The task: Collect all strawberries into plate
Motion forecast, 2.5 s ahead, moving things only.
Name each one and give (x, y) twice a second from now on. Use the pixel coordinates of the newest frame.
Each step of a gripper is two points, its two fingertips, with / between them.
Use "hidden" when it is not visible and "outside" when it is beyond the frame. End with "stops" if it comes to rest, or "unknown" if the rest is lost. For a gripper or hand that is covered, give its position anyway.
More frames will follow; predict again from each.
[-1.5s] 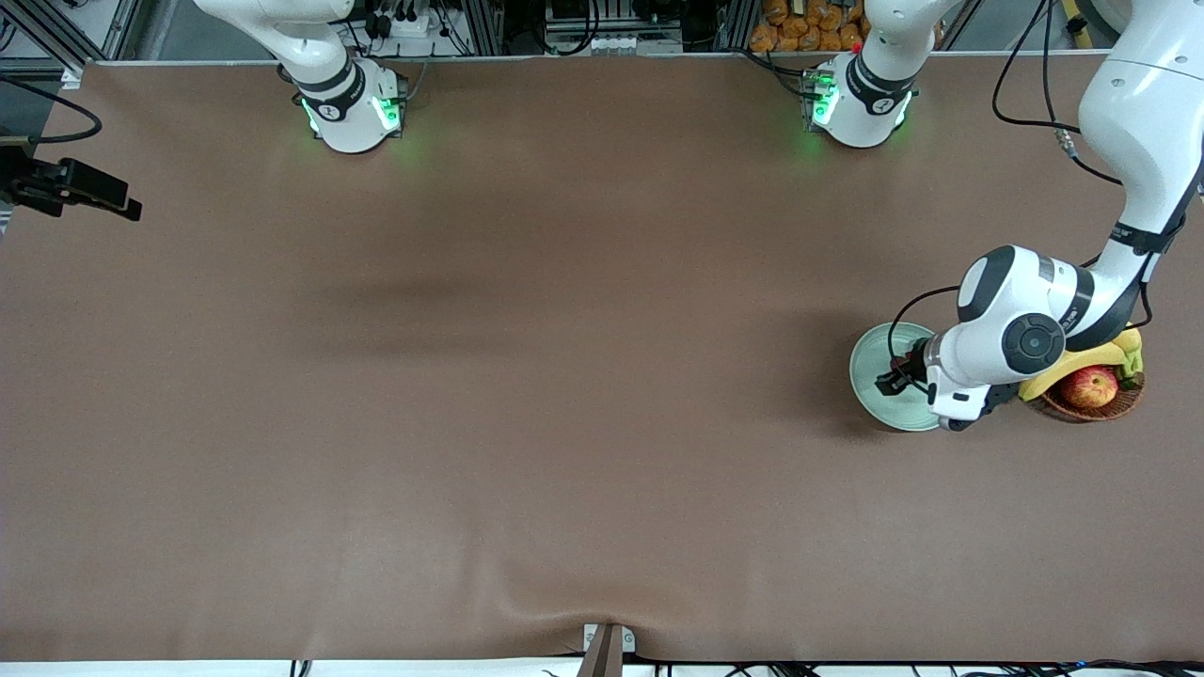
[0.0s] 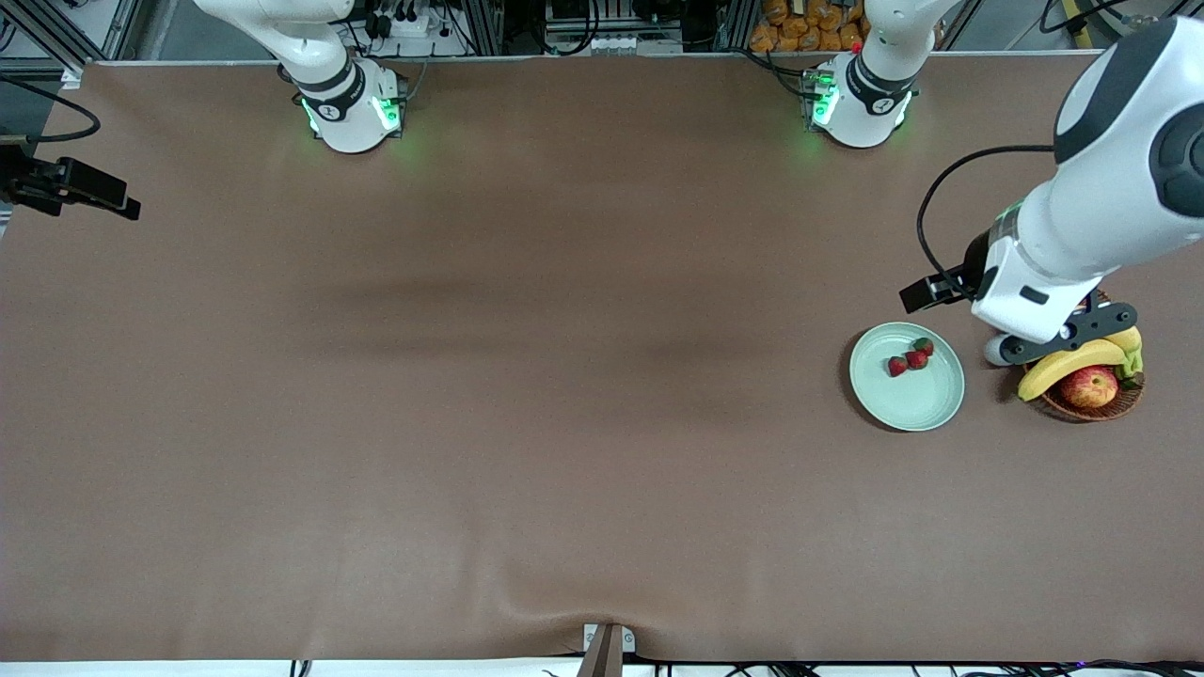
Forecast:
robot's left gripper: (915, 305)/(984, 282) (935, 298)/(1012, 283) (965, 288)/(1043, 275) (1025, 256)/(1104, 242) (1031, 207)/(1109, 191) (1037, 181)/(1114, 166)

